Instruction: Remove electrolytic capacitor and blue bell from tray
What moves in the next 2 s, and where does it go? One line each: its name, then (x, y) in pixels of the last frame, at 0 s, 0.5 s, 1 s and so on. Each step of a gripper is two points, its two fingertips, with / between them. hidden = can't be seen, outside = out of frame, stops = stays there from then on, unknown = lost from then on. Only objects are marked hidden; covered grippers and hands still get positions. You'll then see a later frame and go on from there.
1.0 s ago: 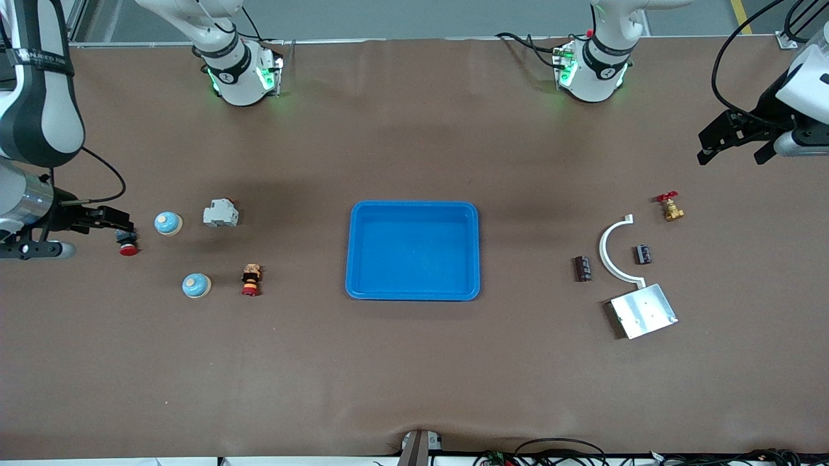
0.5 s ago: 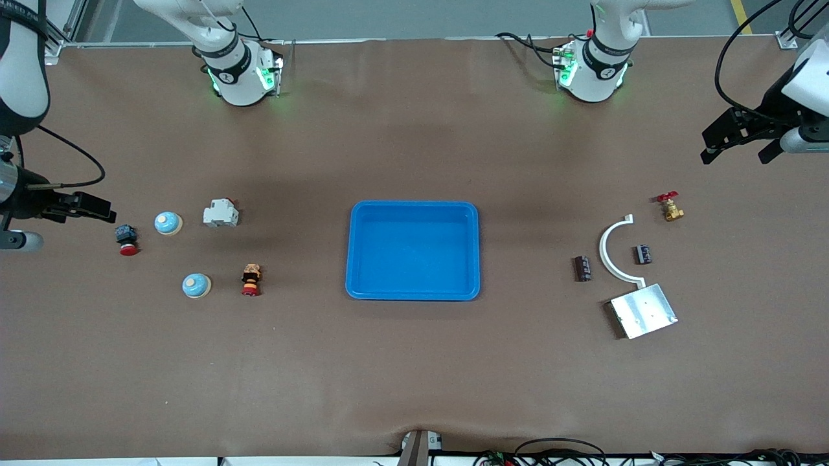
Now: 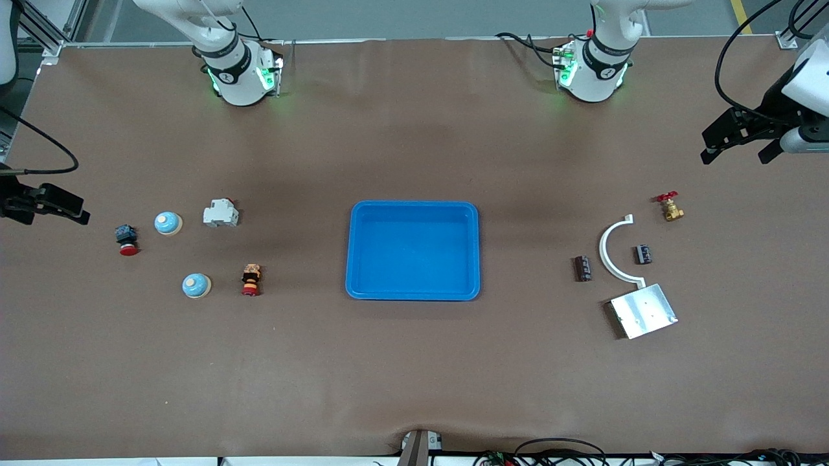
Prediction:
robot's right gripper: (36, 220)/(87, 220) (21, 210)/(75, 210) (14, 205)/(69, 205) (7, 196)/(63, 196) (12, 187)/(66, 187)

